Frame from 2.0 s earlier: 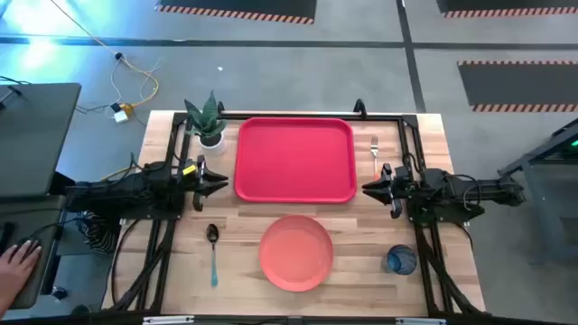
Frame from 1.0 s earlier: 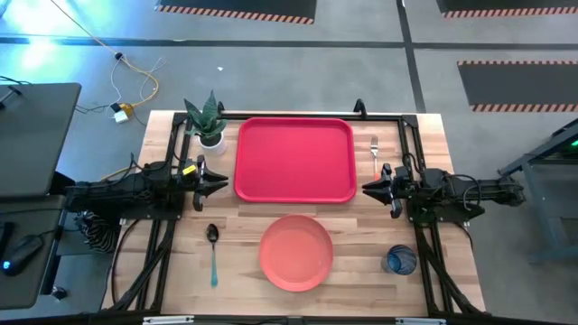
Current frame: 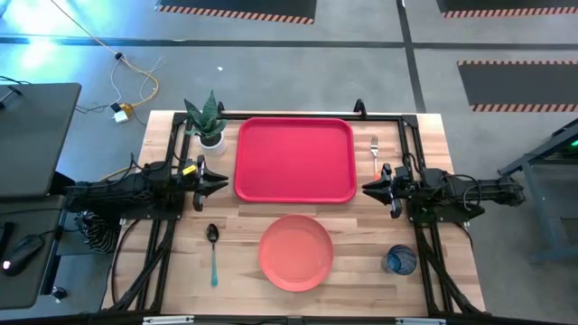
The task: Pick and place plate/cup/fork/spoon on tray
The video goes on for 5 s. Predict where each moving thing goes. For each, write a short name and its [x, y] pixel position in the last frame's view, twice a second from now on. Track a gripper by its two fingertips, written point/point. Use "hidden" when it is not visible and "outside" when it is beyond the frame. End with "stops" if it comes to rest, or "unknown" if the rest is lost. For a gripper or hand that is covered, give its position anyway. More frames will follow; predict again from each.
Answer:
robot's left gripper: [228, 179]/[228, 184] [228, 179]/[228, 184] [228, 179]/[228, 184] [228, 179]/[228, 183] [228, 177]/[228, 179] [228, 174]/[228, 176] [226, 168]/[225, 171] [216, 160]/[213, 163] [219, 162]/[218, 164] [219, 173]/[219, 175] [212, 197]/[217, 199]
robot's right gripper: [362, 191]/[362, 188] [362, 191]/[362, 188] [362, 191]/[362, 188] [362, 191]/[362, 188] [362, 191]/[362, 188] [362, 191]/[362, 188] [364, 181]/[363, 179] [365, 175]/[364, 173] [365, 172]/[365, 171] stops

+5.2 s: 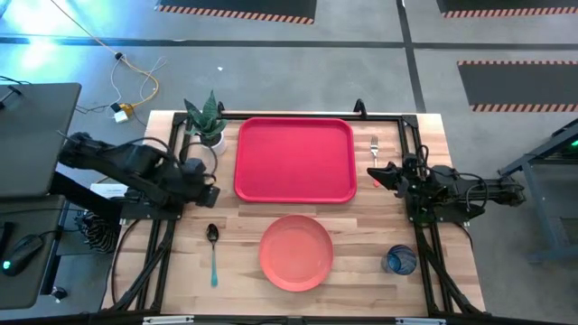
robot's left gripper: [206, 199]/[212, 201] [203, 214]/[211, 217] [201, 231]/[209, 233] [200, 244]/[208, 244] [206, 252]/[213, 252] [208, 249]/[216, 249] [208, 248]/[216, 248] [210, 249]/[217, 249] [214, 248]/[215, 248] [218, 248]/[218, 248] [237, 220]/[237, 220]

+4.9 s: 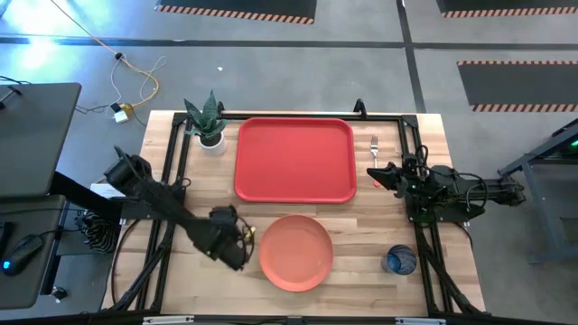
spoon with teal handle: hidden [247, 198] [256, 170] [255, 161] stops
robot's left gripper: [233, 229]/[233, 229] [251, 192]/[252, 192] [258, 160]/[258, 160] [256, 152]/[256, 152] [257, 156]/[257, 156] [255, 159]/[255, 159] [255, 160]/[255, 160] [253, 160]/[256, 160] [253, 158]/[257, 158] [259, 154]/[263, 155] [255, 145]/[259, 146]
robot's right gripper: [367, 171]/[366, 170] [367, 171]/[366, 170] [365, 174]/[364, 173] [365, 170]/[365, 169] [365, 171]/[365, 169] [365, 171]/[365, 170] [365, 171]/[365, 170] [365, 171]/[365, 170] [365, 171]/[365, 170] [369, 166]/[368, 165] [388, 150]/[386, 148]

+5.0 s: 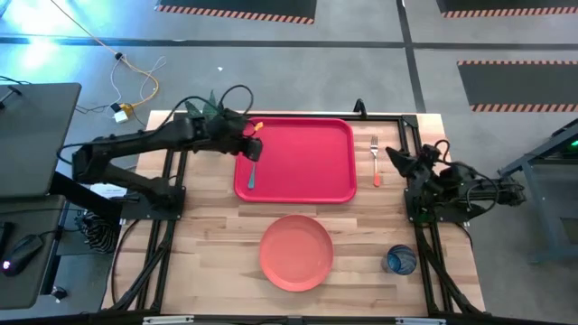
robot's left gripper: [255, 145]/[259, 146] [249, 141]/[253, 144] [242, 145]/[245, 148] stops
robot's right gripper: [388, 150]/[386, 148] [395, 140]/[393, 137] [349, 168]/[349, 165] [327, 197]/[328, 193] [321, 214]/[323, 208] [311, 221]/[314, 214] [307, 222]/[309, 215] [312, 220]/[314, 213] [312, 224]/[315, 216] [313, 224]/[315, 220] [313, 217]/[313, 217]

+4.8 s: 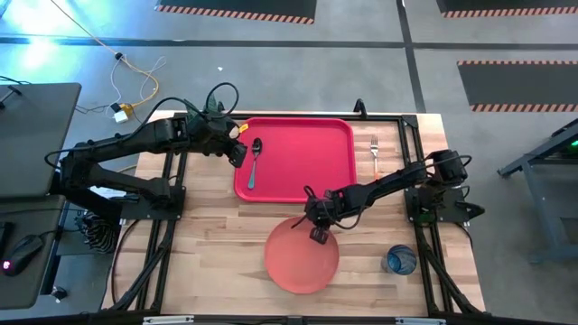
round salmon plate: [301, 255] [296, 240] [287, 204] [290, 169] [296, 138] [297, 142] [295, 153] [294, 159] stops
robot's right gripper: [314, 222]/[314, 221] [310, 206]/[310, 206] [309, 177]/[309, 177] [316, 150]/[316, 150] [325, 124]/[325, 124] [324, 129]/[324, 129] [321, 141]/[321, 141] [320, 148]/[320, 148] stops

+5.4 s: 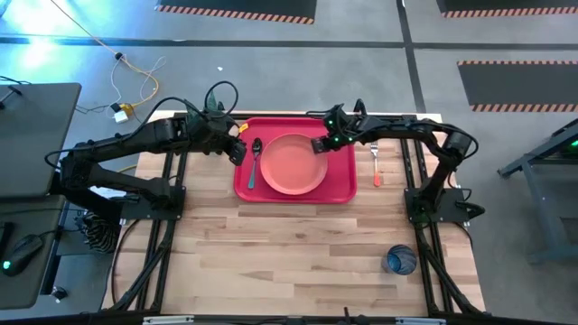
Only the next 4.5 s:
robot's left gripper: [242, 140]/[245, 143] [242, 140]/[245, 143] [241, 140]/[245, 142] [240, 139]/[246, 143] [240, 139]/[246, 143] [245, 141]/[250, 146] [253, 147]/[258, 152] [255, 155]/[259, 159] stops
robot's right gripper: [318, 147]/[321, 147] [315, 144]/[318, 144] [313, 145]/[315, 144] [309, 175]/[311, 173] [328, 210]/[330, 207] [341, 218]/[342, 214] [364, 209]/[365, 206] [393, 214]/[394, 210] [399, 218]/[400, 215] [403, 228]/[403, 220]

